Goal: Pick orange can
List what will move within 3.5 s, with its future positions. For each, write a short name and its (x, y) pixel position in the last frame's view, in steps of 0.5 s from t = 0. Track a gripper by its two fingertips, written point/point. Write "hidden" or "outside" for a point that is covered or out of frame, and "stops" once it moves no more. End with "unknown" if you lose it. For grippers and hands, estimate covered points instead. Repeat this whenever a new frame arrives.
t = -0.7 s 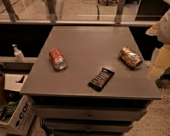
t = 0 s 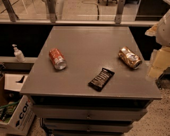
orange can: (130, 58) (131, 57) (131, 57) (130, 58) (130, 58) (131, 57) (130, 55) (129, 54)
robot gripper: (150, 79)/(146, 33) (141, 77)/(141, 35) (135, 74)/(138, 38) (130, 72)/(137, 43) (126, 71)/(134, 47) (126, 67)/(132, 51) (127, 64)/(132, 51) (127, 62)/(132, 50)

